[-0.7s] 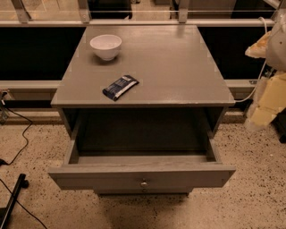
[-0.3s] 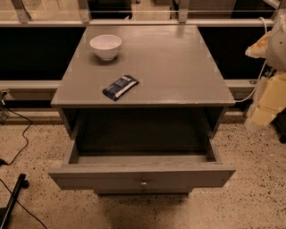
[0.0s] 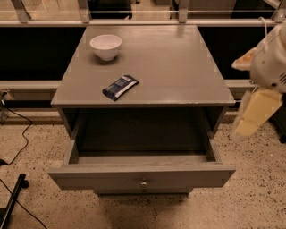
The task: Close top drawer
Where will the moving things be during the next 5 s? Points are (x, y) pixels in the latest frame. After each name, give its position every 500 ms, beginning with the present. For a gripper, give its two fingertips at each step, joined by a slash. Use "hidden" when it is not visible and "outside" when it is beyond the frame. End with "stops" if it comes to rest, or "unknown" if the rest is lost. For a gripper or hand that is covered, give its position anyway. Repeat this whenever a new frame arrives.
gray wooden drawer: (143, 150) (143, 150) (143, 150) (143, 150) (143, 150) (143, 148) (143, 142) (143, 137) (143, 137) (143, 134) (143, 132)
robot gripper with tan fingers: (232, 66)/(235, 139) (205, 110)/(208, 177) (193, 148)/(194, 190) (187, 177)/(187, 188) (178, 182)/(178, 186) (168, 177)/(167, 180) (160, 163)/(160, 166) (157, 153)/(157, 156) (159, 154)/(159, 157) (167, 148)/(167, 151) (170, 142)/(170, 145)

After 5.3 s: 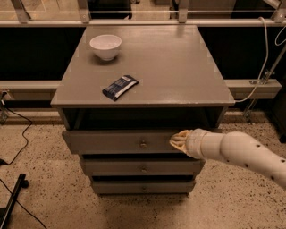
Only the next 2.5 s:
robot gripper with tan fingers: (171, 139)/(170, 142) (178, 137)/(177, 141) (183, 139)/(182, 143) (185, 140)/(184, 143) (184, 136)/(183, 140) (184, 134)/(183, 137)

